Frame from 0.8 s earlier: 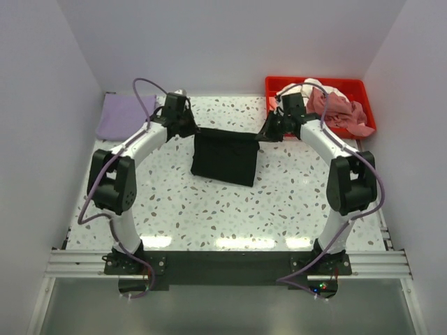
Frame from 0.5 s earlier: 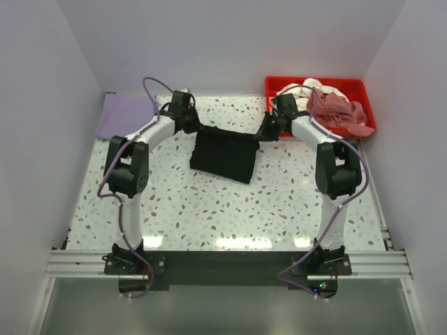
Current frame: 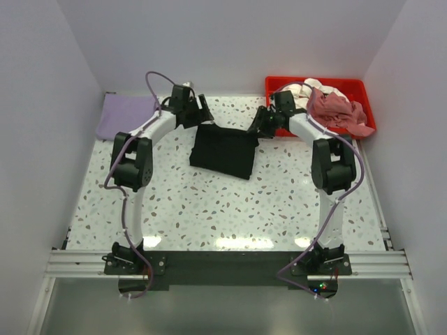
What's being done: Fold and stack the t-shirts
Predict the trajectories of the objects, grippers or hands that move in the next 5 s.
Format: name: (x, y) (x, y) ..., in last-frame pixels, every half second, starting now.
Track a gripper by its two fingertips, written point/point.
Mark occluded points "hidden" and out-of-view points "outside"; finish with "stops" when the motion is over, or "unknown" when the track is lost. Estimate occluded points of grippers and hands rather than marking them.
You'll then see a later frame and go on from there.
robot's left gripper: (198, 124)/(213, 118) (199, 120)/(217, 114) (207, 127)/(224, 121) (207, 126)/(224, 121) (201, 122)/(219, 116) (208, 150)/(226, 147) (204, 158)/(222, 153) (187, 144)/(207, 140) (187, 141)/(205, 138) (195, 148)/(209, 146) (206, 147)/(207, 147)
robot's right gripper: (248, 132)/(255, 136) (238, 126)/(255, 132) (227, 129)/(243, 135) (226, 130)/(242, 135) (230, 130)/(247, 132) (227, 155)/(242, 157) (231, 164)/(246, 167) (241, 150)/(259, 149) (250, 155)/(269, 153) (251, 156)/(270, 154) (252, 159)/(272, 157)

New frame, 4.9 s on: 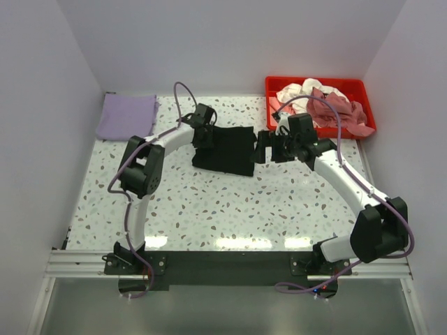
black t-shirt: (225, 150) (202, 142) (168, 131) (148, 121) (141, 114) (137, 106) (136, 106) (132, 110) (128, 113) stops
robot's left gripper: (204, 147)/(208, 147) (194, 141)/(194, 141) (148, 120)/(149, 121) (128, 106)/(129, 106) (125, 95)/(126, 96) (123, 84)/(124, 85) (123, 87)/(124, 87) (115, 94)/(116, 95) (100, 97)/(122, 104) (99, 91)/(123, 93) (134, 101)/(160, 97)
robot's right gripper: (252, 159)/(271, 157) (254, 159)/(274, 157) (256, 159)/(278, 157) (256, 162)/(278, 161) (257, 162)/(278, 161) (257, 161)/(279, 160) (258, 161)/(279, 160) (260, 162)/(282, 161) (261, 162)/(283, 160) stops

